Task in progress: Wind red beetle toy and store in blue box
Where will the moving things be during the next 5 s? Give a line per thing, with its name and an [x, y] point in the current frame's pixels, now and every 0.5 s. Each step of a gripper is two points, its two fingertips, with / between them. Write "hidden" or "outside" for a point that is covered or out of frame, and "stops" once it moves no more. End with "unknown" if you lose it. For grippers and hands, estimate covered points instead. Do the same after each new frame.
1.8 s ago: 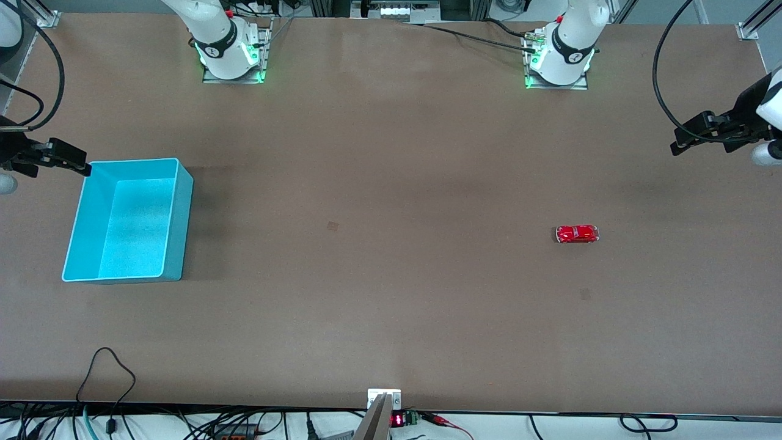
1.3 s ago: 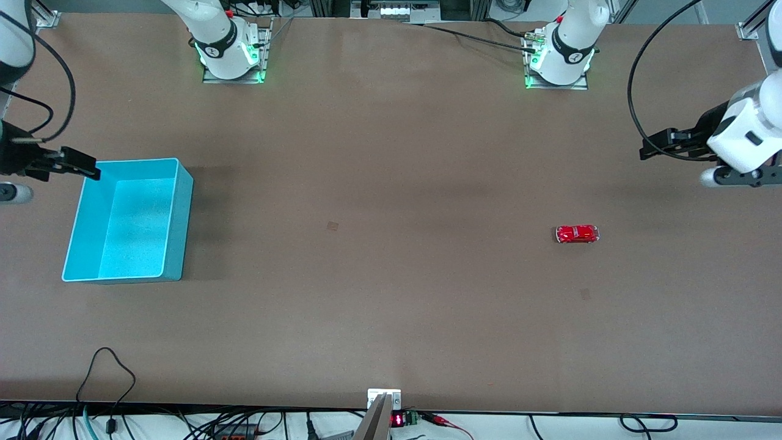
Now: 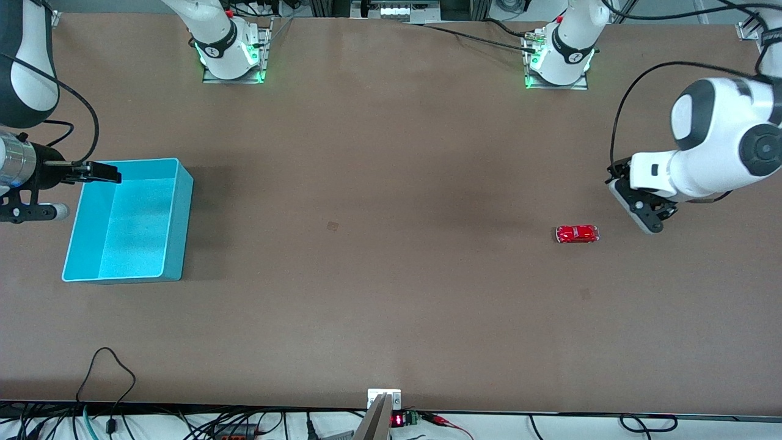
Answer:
red beetle toy car: [577, 233] [577, 233] [577, 233] [577, 233] [577, 233] [577, 233] [577, 233] [577, 233] [577, 233] [580, 233] [599, 233]
robot's left gripper: [609, 182]/[634, 211] [593, 204]/[606, 235] [585, 212]/[592, 243] [580, 217]/[585, 247] [577, 215]/[582, 245] [578, 217]/[584, 247] [579, 216]/[585, 246] [579, 222]/[584, 243] [579, 226]/[583, 240] [580, 226]/[582, 240] [601, 226]/[604, 240]

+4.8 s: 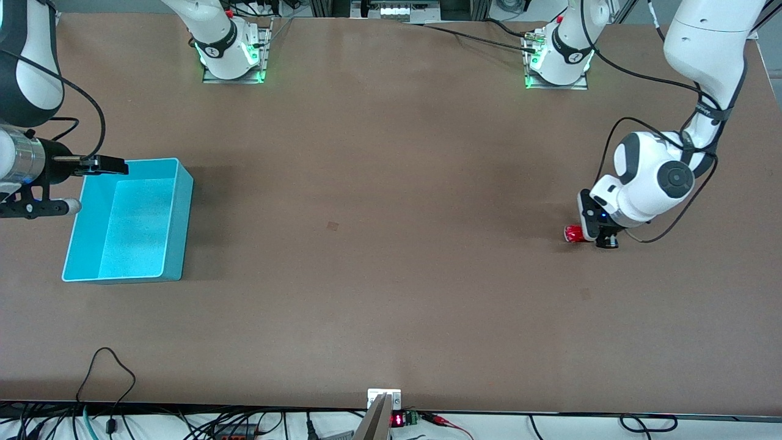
red beetle toy car: [585, 233] [621, 233] [628, 232] [583, 232] [440, 233] [268, 232] [222, 229] [222, 229] [222, 229] [221, 228] [213, 227]
robot's left gripper: [587, 226]/[590, 240] [624, 226]/[627, 240] [649, 223]/[652, 239] [653, 210]/[653, 243] [635, 202]/[633, 238] [611, 209]/[629, 244] [624, 226]/[661, 251] [669, 228]/[717, 234] [678, 203]/[726, 202] [681, 186]/[729, 185] [674, 179]/[720, 178]
robot's right gripper: [84, 171]/[125, 168] [84, 172]/[126, 169] [86, 174]/[129, 170] [87, 172]/[130, 168] [90, 171]/[132, 168] [102, 178]/[142, 175] [136, 196]/[171, 186] [178, 223]/[197, 194] [208, 232]/[210, 200] [224, 237]/[221, 208] [226, 233]/[224, 219]

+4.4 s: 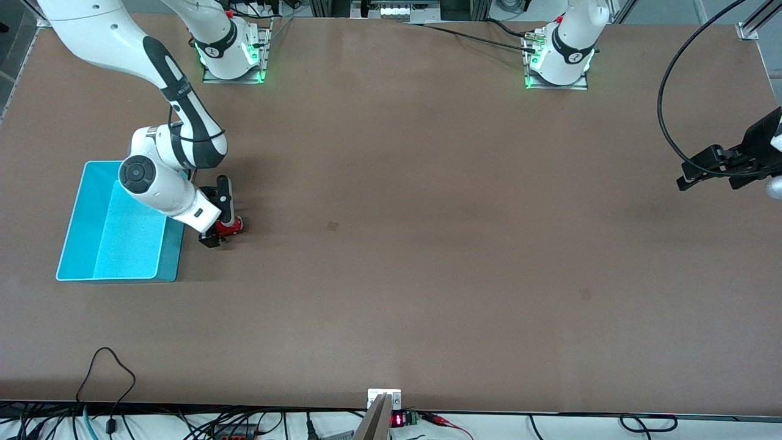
red beetle toy car: [222, 229] [214, 227] [206, 225] [166, 216] [130, 205] [128, 203] [138, 204] stops
robot's left gripper: [681, 186]/[729, 185] [674, 180]/[721, 179] [670, 178]/[717, 178] [667, 175]/[715, 175] [662, 173]/[708, 173] [664, 174]/[712, 174] [662, 169]/[710, 169] stops
robot's right gripper: [224, 237]/[221, 207] [226, 233]/[224, 217] [208, 237]/[212, 223] [153, 221]/[168, 212] [125, 205]/[142, 204] [121, 205]/[137, 206] [131, 204]/[146, 204] [127, 203]/[149, 204] [101, 210]/[137, 210] [50, 185]/[97, 181] [26, 144]/[79, 139]

